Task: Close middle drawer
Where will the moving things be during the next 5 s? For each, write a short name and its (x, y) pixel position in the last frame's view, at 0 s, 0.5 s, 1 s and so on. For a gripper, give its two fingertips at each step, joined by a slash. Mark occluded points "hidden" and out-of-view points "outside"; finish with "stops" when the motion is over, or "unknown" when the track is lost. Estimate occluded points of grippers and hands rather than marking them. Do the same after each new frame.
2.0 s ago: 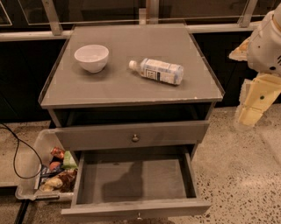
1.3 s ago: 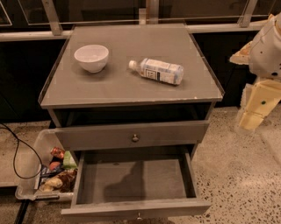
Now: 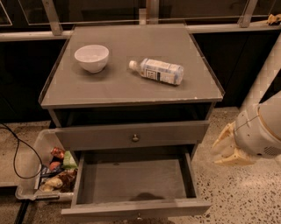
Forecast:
robot gripper: (212, 149)/(214, 162) (204, 160)/(205, 171) (193, 179)/(194, 186) (187, 189)/(188, 194) (186, 185)/(185, 190) (178, 194)/(178, 199) (171, 203)/(170, 209) (164, 210)/(164, 215) (163, 212)/(163, 216) stops

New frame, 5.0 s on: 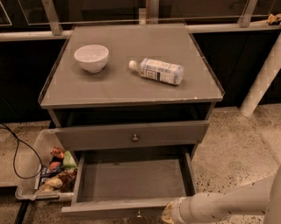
gray wooden drawer with knob: (135, 183) (135, 182) (135, 177) (135, 168) (135, 165) (135, 163) (135, 157) stops
robot gripper: (162, 214)/(162, 218) (163, 211)/(163, 219) (164, 203)/(167, 222) (164, 192)/(164, 222) (161, 188)/(160, 206) (172, 177)/(172, 180) (176, 160)/(176, 163) (175, 157)/(175, 160) (175, 167)/(175, 171) (175, 176)/(175, 180) (173, 175)/(173, 179)

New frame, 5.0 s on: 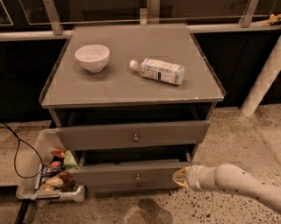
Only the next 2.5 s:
gray wooden drawer with knob: (135, 157) (135, 157) (135, 157) (135, 157) (135, 156) (135, 147)
robot gripper: (173, 175)/(173, 179) (170, 174)/(169, 178) (169, 174)/(168, 177) (169, 173)/(168, 180) (169, 171)/(167, 187) (174, 157)/(173, 198)

